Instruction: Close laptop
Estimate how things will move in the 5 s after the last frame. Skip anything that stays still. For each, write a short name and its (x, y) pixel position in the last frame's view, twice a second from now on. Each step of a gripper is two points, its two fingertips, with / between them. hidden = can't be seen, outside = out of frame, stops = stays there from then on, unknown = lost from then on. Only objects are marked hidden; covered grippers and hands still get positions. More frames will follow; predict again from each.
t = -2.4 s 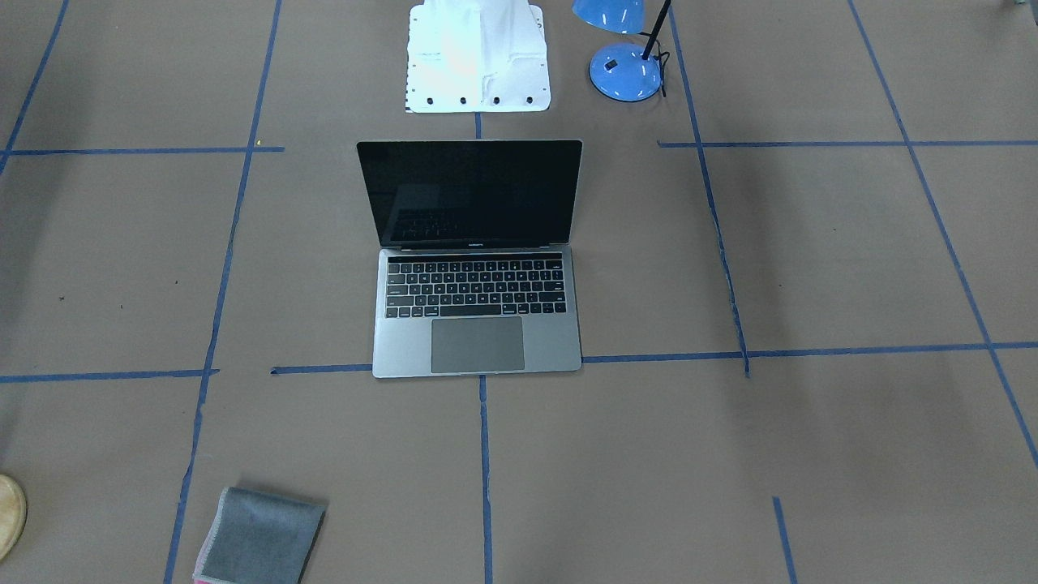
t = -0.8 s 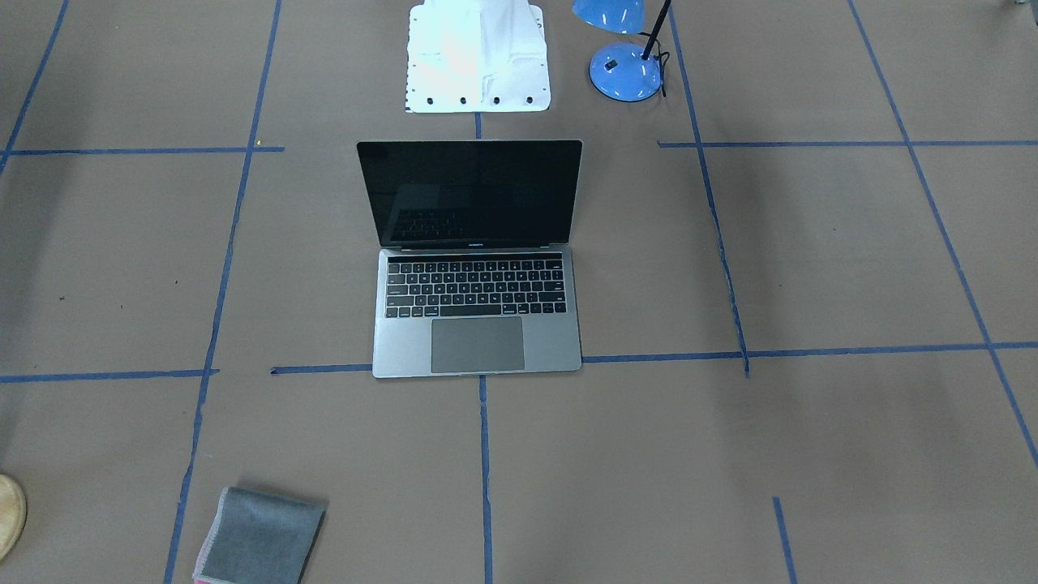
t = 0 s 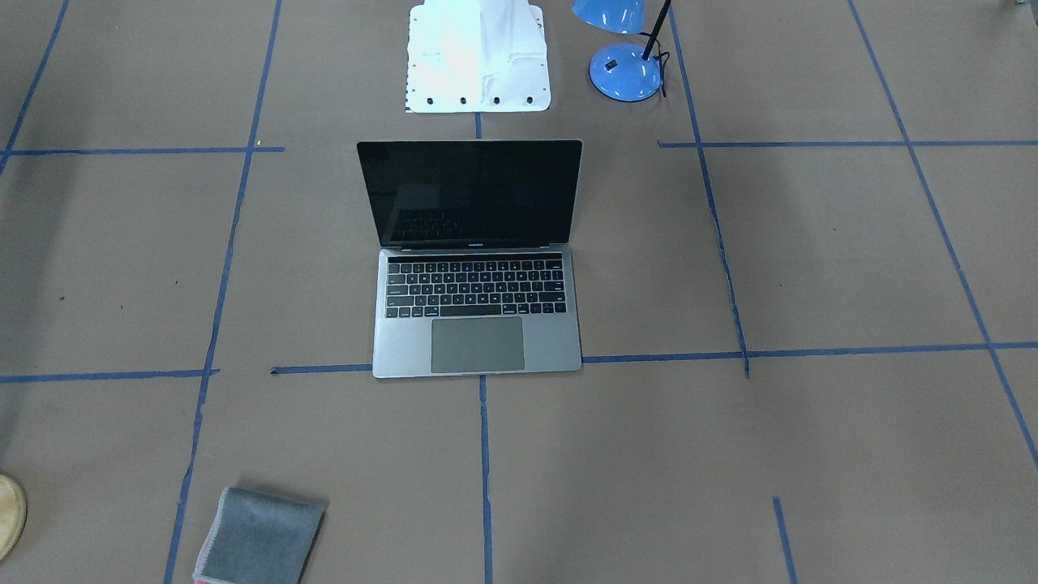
robot's left gripper: outside/(1017, 165) (919, 141)/(860, 132) (761, 120)/(734, 115) (644, 108)/(644, 108) (611, 101)/(611, 101) (586, 89)/(586, 89) (544, 88)/(544, 88) (520, 110)/(520, 110) (516, 124)/(515, 124) (520, 141)/(519, 141) (522, 168)/(522, 168)
robot's right gripper: outside outside outside outside (110, 114)/(98, 116) (271, 105)/(271, 105) (367, 98)/(367, 98) (412, 105)/(412, 105) (429, 115)/(429, 115) (425, 130)/(425, 130) (422, 159)/(422, 159)

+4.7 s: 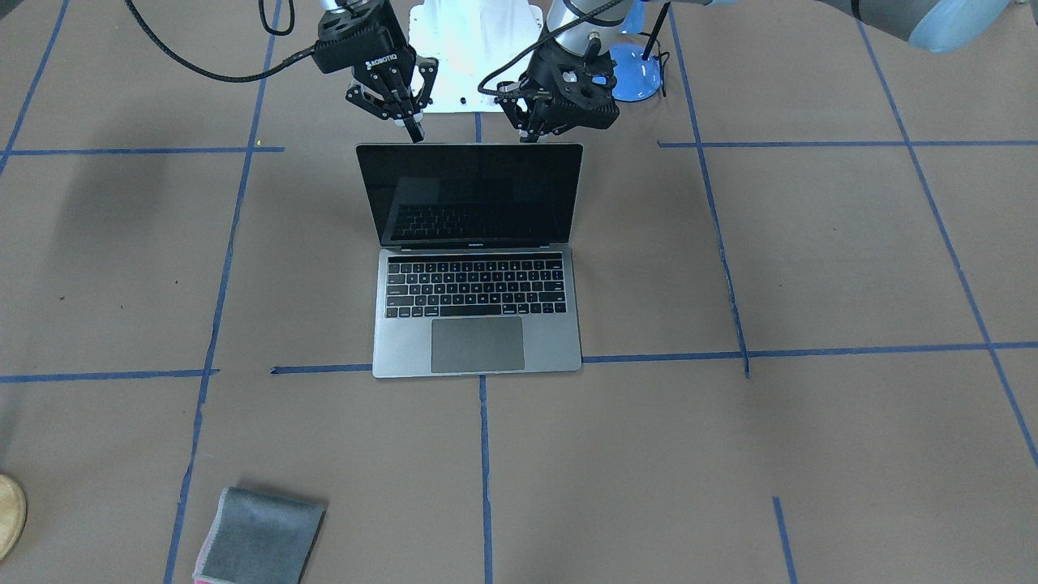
silver laptop: (474, 260) (474, 276) (475, 292) (476, 301) (477, 309) stops
robot's left gripper: (521, 152)/(521, 152) (524, 183)/(523, 183) (529, 211)/(529, 211) (522, 235)/(522, 235) (523, 279)/(523, 279) (527, 307)/(526, 307) (525, 321)/(525, 321) (526, 340)/(526, 340) (530, 353)/(530, 353) (530, 353)/(529, 353) (580, 353)/(537, 357)
robot's right gripper: (424, 144)/(424, 144) (417, 168)/(417, 168) (413, 210)/(413, 210) (405, 260)/(405, 260) (404, 295)/(404, 295) (413, 319)/(413, 319) (423, 348)/(423, 348) (419, 358)/(419, 358) (414, 357)/(414, 357) (402, 350)/(402, 350) (338, 326)/(311, 328)

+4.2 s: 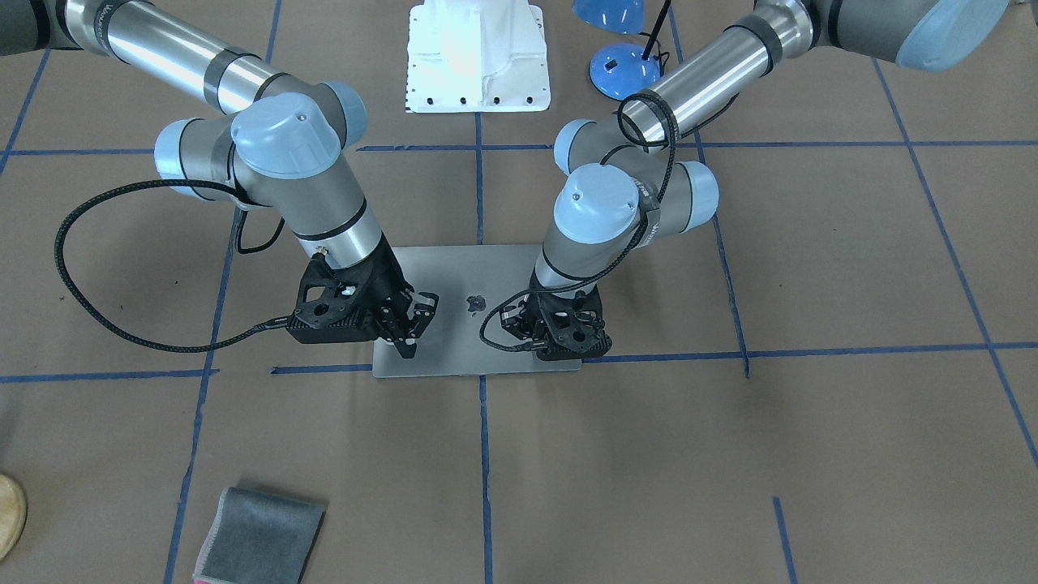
robot's left gripper: (530, 352)/(530, 352) (536, 354)/(524, 355) (623, 348)/(566, 356) (762, 333)/(700, 337) (925, 282)/(857, 278) outside/(1035, 231) outside stops
robot's right gripper: (412, 355)/(412, 355) (386, 343)/(384, 343) (299, 311)/(258, 315) (166, 262)/(95, 271) (7, 229)/outside outside outside outside outside outside outside

